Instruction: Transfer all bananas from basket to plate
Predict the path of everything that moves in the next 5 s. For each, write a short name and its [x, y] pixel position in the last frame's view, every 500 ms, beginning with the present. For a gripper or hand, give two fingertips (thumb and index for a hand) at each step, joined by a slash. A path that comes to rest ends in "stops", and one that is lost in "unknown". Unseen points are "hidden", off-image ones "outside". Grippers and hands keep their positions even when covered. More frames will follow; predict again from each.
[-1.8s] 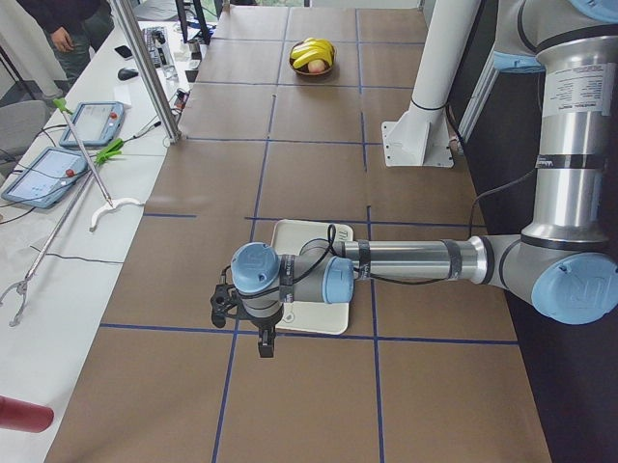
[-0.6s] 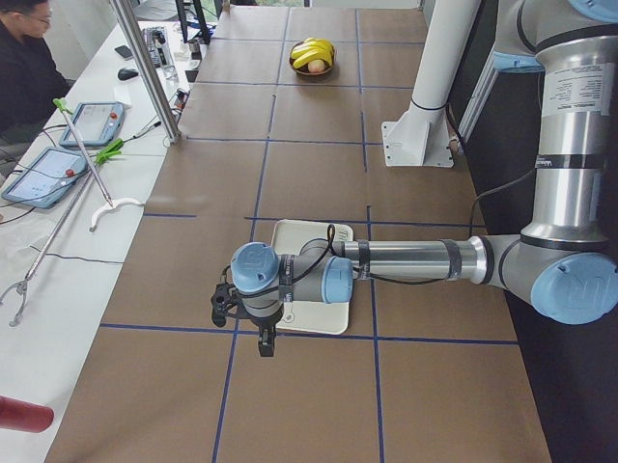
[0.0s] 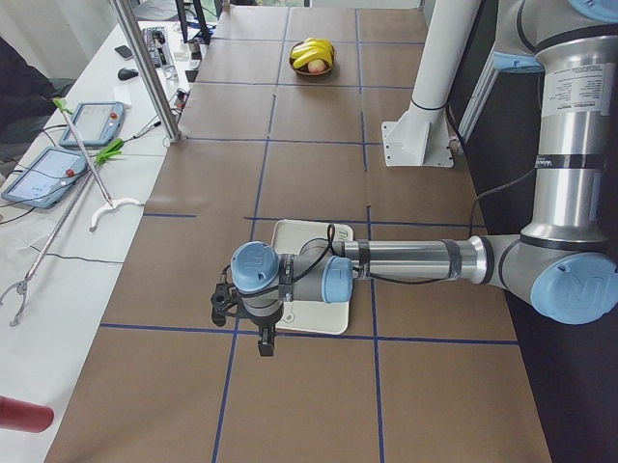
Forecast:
hand on the left: outside [68, 69]/[71, 76] [86, 63]/[90, 69] [107, 56]/[112, 61] [126, 49]/[131, 54] stops
robot's left gripper: [270, 347]/[272, 311] [270, 346]/[272, 310] [264, 338]/[268, 302] [261, 325]/[266, 290] [262, 323]/[265, 288] [263, 325]/[266, 289] [264, 327]/[267, 292] stops
robot's right gripper: outside outside outside [295, 4]/outside [294, 14]/[293, 8] [299, 28]/[298, 21] [311, 40]/[309, 32] [318, 49]/[315, 40] [318, 50]/[316, 44] stops

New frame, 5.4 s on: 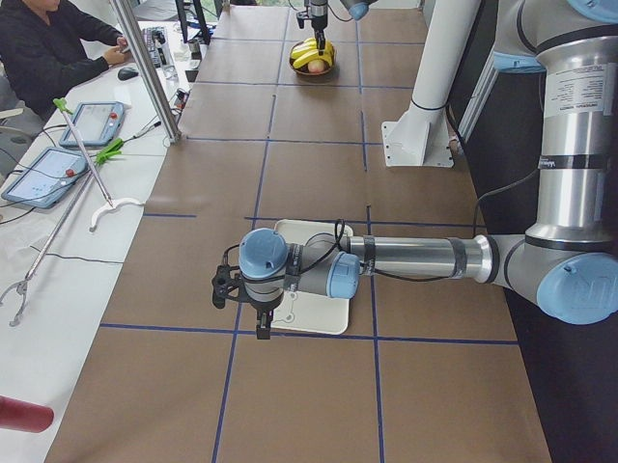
yellow banana: [313, 57] [313, 57] [313, 56] [311, 50] [310, 50] [313, 72] [315, 94] [317, 100] stops
robot's left gripper: [265, 330]/[269, 294] [265, 330]/[269, 294] [265, 330]/[269, 294] [265, 330]/[269, 294] [259, 312]/[263, 278] [259, 260]/[259, 231] [263, 198]/[258, 170] [290, 139]/[281, 115] [311, 116]/[302, 94] [318, 112]/[309, 91] [317, 113]/[308, 94]
robot's right gripper: [320, 54]/[318, 48] [320, 54]/[318, 49] [320, 53]/[318, 50] [318, 45]/[317, 42] [311, 38]/[311, 35] [306, 59]/[307, 59] [322, 89]/[322, 89] [327, 100]/[326, 100] stops

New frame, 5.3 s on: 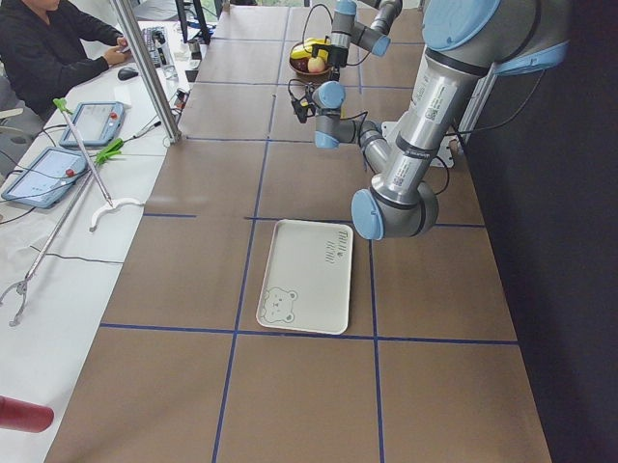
yellow banana: [320, 103] [309, 119] [299, 134] [292, 157] [299, 209] [307, 260] [307, 281] [305, 288] [302, 295] stops
robot's left gripper: [313, 108]/[309, 100] [309, 107]/[306, 99] [296, 119]/[293, 112] [283, 163]/[280, 155] [298, 233]/[297, 224] [300, 274]/[298, 265] [295, 290]/[294, 281] [293, 296]/[291, 277] [289, 285]/[286, 260] [286, 265]/[281, 240] [283, 257]/[277, 232]
robot's right gripper: [329, 101]/[329, 101] [330, 99]/[329, 100] [329, 89]/[327, 91] [310, 69]/[311, 69] [305, 64]/[305, 58] [304, 63]/[304, 55] [304, 63]/[303, 55] [303, 62]/[303, 55] [305, 48]/[303, 40] [312, 36]/[310, 27] [314, 38]/[314, 32]

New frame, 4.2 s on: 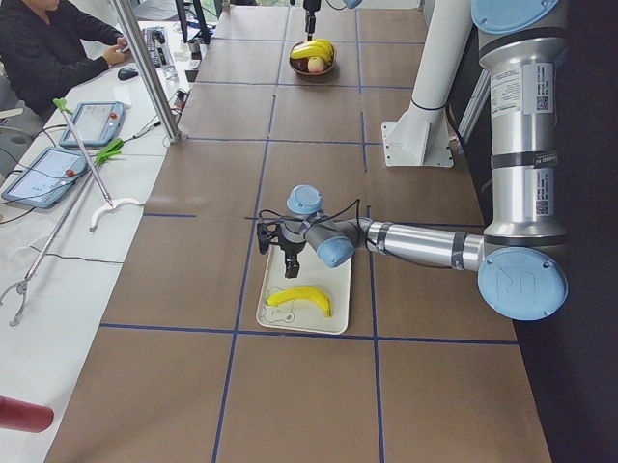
yellow banana: [312, 46] [312, 46] [312, 46] [312, 46] [312, 46] [312, 46] [312, 46] [308, 38] [304, 29] [300, 20] [304, 42]
robot's left gripper: [287, 276]/[284, 251] [285, 260]/[279, 236] [283, 255]/[277, 231] [280, 253]/[275, 229] [280, 253]/[274, 228] [280, 253]/[274, 228] [279, 252]/[274, 227] [278, 250]/[273, 226] [278, 249]/[273, 225] [278, 247]/[272, 223] [272, 224]/[265, 200]
robot's right gripper: [308, 40]/[306, 32] [313, 36]/[312, 29] [315, 40]/[314, 34] [316, 43]/[315, 37] [317, 44]/[316, 39] [318, 45]/[317, 39] [318, 47]/[318, 42] [319, 47]/[318, 43] [316, 36]/[315, 32] [309, 17]/[309, 15] [297, 37]/[298, 35]

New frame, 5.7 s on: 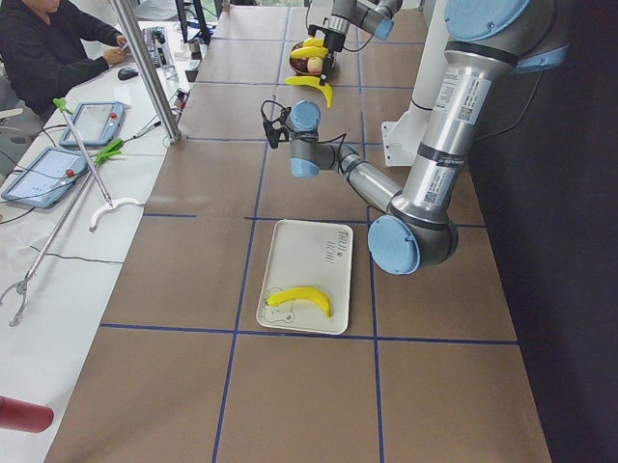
yellow banana: [312, 85] [316, 92] [317, 97] [318, 97] [316, 107] [308, 134] [301, 160] [297, 189] [303, 226] [310, 262] [310, 272]
robot's left gripper: [293, 147]/[285, 123] [305, 120]/[297, 98] [312, 111]/[304, 89] [315, 109]/[308, 88] [308, 102]/[306, 93] [303, 103]/[301, 94] [285, 131]/[282, 123] [289, 205]/[288, 196] [300, 251]/[300, 242] [299, 267]/[299, 256] [300, 270]/[301, 244]
robot's right gripper: [319, 84]/[320, 83] [328, 99]/[328, 99] [328, 100]/[328, 100] [329, 100]/[328, 100] [331, 101]/[331, 101] [332, 92]/[331, 93] [312, 67]/[314, 67] [306, 54]/[307, 49] [309, 52]/[310, 45] [309, 52]/[310, 44] [309, 47]/[309, 39]

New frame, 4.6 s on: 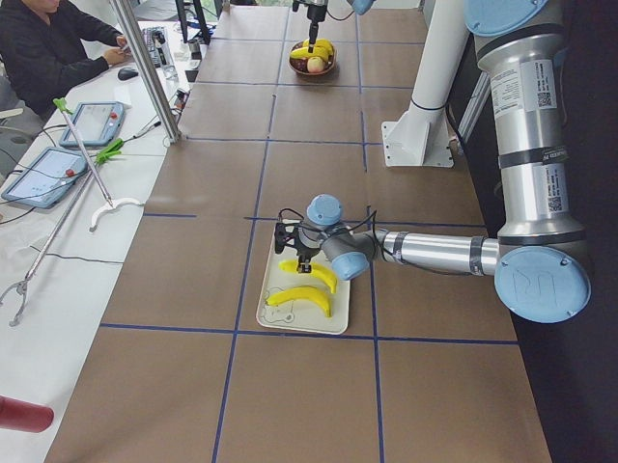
yellow banana: [319, 44] [319, 44] [319, 44] [319, 44] [319, 44] [319, 44] [319, 44] [310, 29] [300, 19] [292, 47] [284, 75]
robot's left gripper: [299, 269]/[299, 255] [300, 267]/[300, 241] [289, 251]/[288, 223] [286, 245]/[284, 217] [286, 246]/[284, 218] [285, 247]/[283, 219] [283, 246]/[281, 218] [282, 246]/[280, 218] [280, 241]/[278, 213] [273, 210]/[269, 184] [278, 166]/[270, 142]
robot's right gripper: [309, 51]/[310, 44] [310, 44]/[310, 36] [319, 35]/[318, 27] [323, 35]/[323, 30] [322, 38]/[325, 33] [322, 43]/[324, 38] [323, 44]/[325, 40] [320, 32]/[321, 31] [306, 13]/[306, 13] [286, 33]/[286, 33] [287, 73]/[287, 73]

